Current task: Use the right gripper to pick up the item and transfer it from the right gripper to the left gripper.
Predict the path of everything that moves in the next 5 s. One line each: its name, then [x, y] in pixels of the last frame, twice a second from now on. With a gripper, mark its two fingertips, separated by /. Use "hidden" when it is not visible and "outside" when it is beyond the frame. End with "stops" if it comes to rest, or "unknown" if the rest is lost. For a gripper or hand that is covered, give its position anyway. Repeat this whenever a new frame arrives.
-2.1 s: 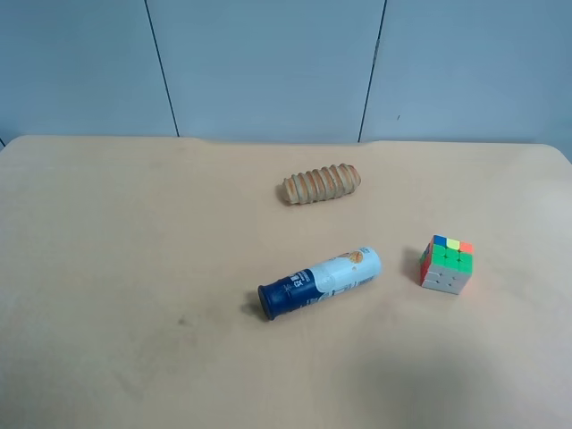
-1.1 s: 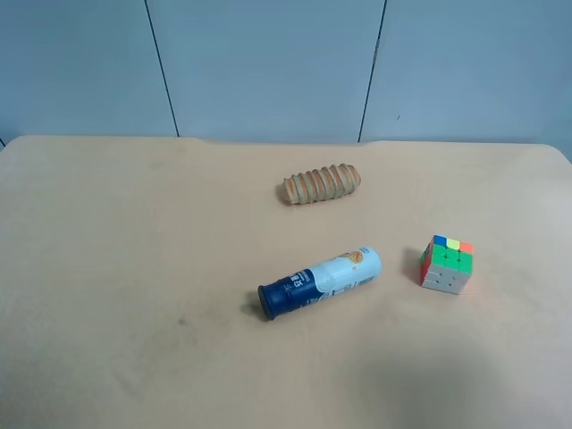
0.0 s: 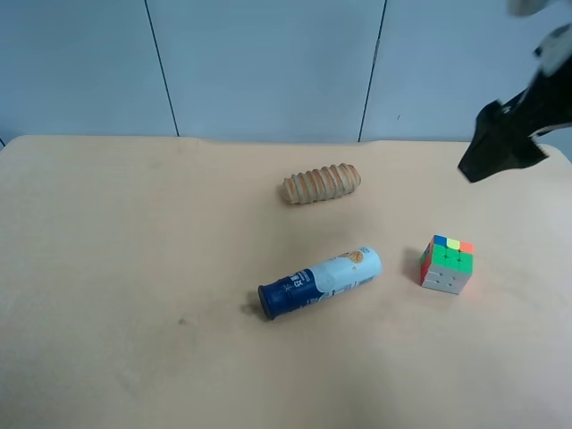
multicolored puzzle cube: [447, 265] [447, 265] [447, 265] [447, 265] [447, 265] [447, 264] [449, 263] [443, 228] [405, 197] [326, 204] [256, 213]
right gripper: [467, 178]/[485, 163] [458, 228]/[467, 204] [453, 262]/[457, 232] [453, 275]/[456, 241] [447, 284]/[451, 247] [441, 293]/[448, 252] [442, 284]/[450, 250] [433, 246]/[446, 217] [394, 217]/[410, 186] [320, 231]/[337, 191] [249, 245]/[268, 197]

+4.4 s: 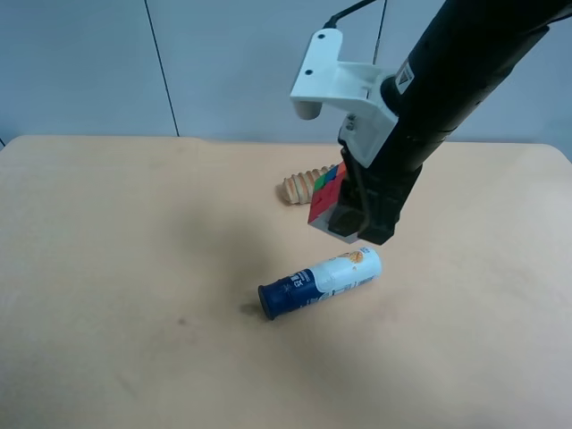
multicolored puzzle cube: [341, 202] [270, 211] [199, 220] [166, 219] [159, 212] [155, 208] [145, 196] [133, 185] [132, 184] [134, 186] [136, 188]
right gripper: [334, 228]/[351, 190] [263, 242]/[282, 196] [192, 257]/[213, 202] [158, 258]/[181, 198] [149, 251]/[175, 189] [144, 246]/[171, 184] [131, 234]/[162, 173] [117, 222]/[151, 162] [108, 222]/[148, 152] [97, 226]/[146, 138] [87, 230]/[145, 125]
left gripper: outside outside [12, 195]/[0, 240] [51, 191]/[24, 237] [117, 186]/[65, 233] [151, 181]/[88, 229] [157, 176]/[94, 226] [158, 172]/[96, 223] [156, 174]/[99, 220] [152, 179]/[104, 218] [148, 184]/[109, 215]

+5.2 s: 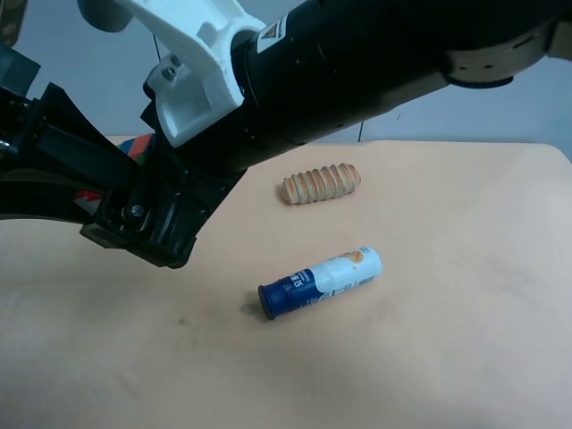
multicolored puzzle cube: [138, 189] [139, 189] [139, 189] [138, 191] [138, 192] [138, 193] [135, 190] [130, 181] [107, 184] [73, 195] [40, 205]
right gripper: [82, 232]/[144, 119] [150, 280]/[196, 147] [352, 302]/[367, 180] [457, 310]/[483, 189] [520, 315]/[552, 195] outside outside outside outside outside outside
left gripper: [146, 187]/[112, 214] [146, 188]/[112, 214] [146, 188]/[112, 214] [145, 190]/[111, 215] [145, 192]/[111, 217] [145, 192]/[111, 217] [143, 190]/[110, 214] [140, 183]/[107, 204] [120, 187]/[88, 203] [91, 197]/[60, 207] [62, 207]/[33, 211]

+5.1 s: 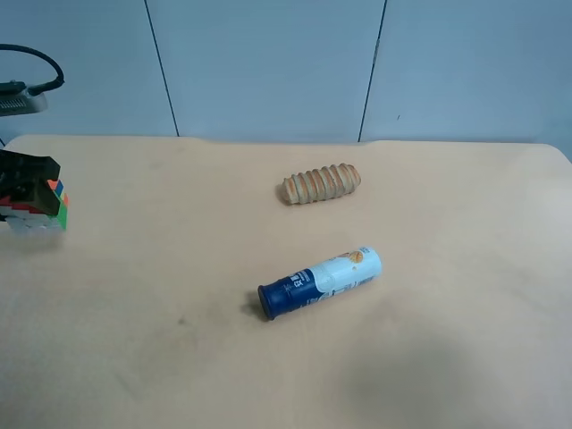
multicolored puzzle cube: [35, 206] [42, 221] [50, 235] [57, 250] stops
left gripper: [57, 208]/[29, 212] [44, 192]/[19, 198] [31, 175]/[10, 184] [18, 159]/[0, 170] outside outside outside outside outside outside outside

